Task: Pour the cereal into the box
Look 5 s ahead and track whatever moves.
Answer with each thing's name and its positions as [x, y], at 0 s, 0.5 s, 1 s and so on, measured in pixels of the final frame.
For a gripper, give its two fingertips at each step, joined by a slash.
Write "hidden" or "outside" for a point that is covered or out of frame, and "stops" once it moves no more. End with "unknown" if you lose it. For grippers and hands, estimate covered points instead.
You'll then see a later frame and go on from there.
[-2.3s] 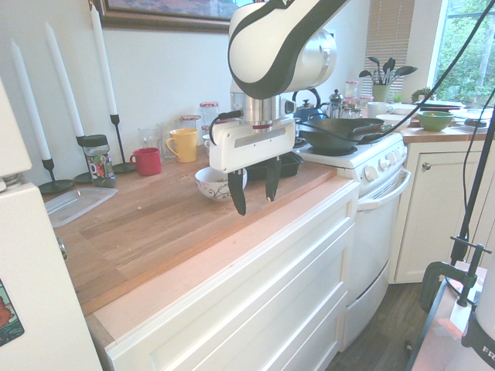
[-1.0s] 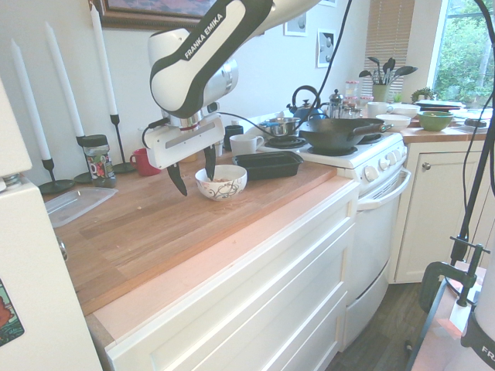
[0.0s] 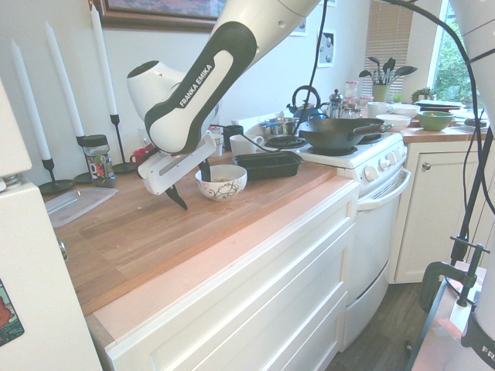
white patterned bowl: [221, 182] [220, 183] [219, 183] [220, 183] [219, 184] [211, 168] [216, 138] [230, 138] [242, 140] [248, 142] [249, 143]
robot gripper: [186, 209]/[209, 188] [196, 206]/[210, 190] [204, 203]/[211, 192] [207, 203]/[213, 192] [202, 200]/[208, 190] [189, 179]/[196, 169] [193, 142]/[201, 137] [207, 140]/[216, 136] [220, 138]/[230, 136] [229, 136]/[239, 134] [230, 134]/[240, 134]

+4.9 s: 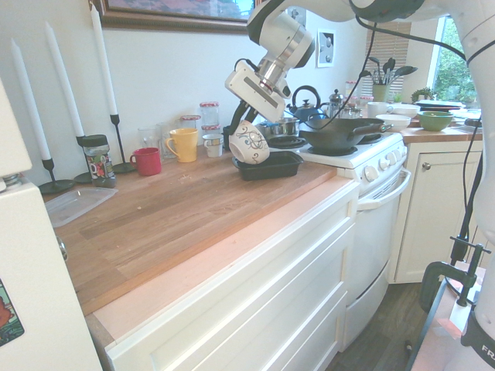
white patterned bowl: [249, 143] [248, 142] [249, 141] [249, 141] [249, 141] [250, 138] [251, 134] [250, 128] [244, 121] [227, 128] [207, 146]
robot gripper: [230, 134]/[240, 134] [231, 130]/[241, 132] [234, 127]/[243, 130] [237, 124]/[246, 128] [240, 122]/[248, 127] [242, 118]/[250, 124] [244, 114]/[252, 120] [242, 108]/[251, 114] [232, 106]/[242, 109] [209, 124]/[218, 121] [186, 153]/[193, 145]

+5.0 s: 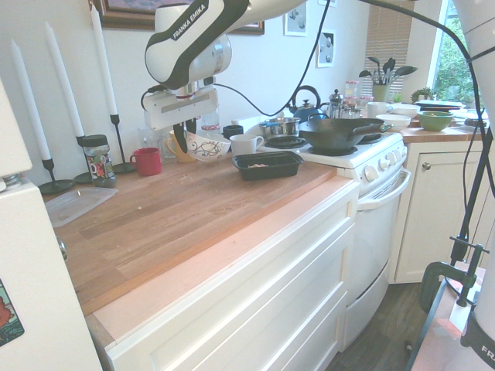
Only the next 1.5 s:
white patterned bowl: [207, 146] [188, 170] [181, 183] [184, 185]
robot gripper: [186, 153]/[193, 145] [169, 183]/[177, 173] [166, 200]/[172, 189] [167, 198]/[174, 188]

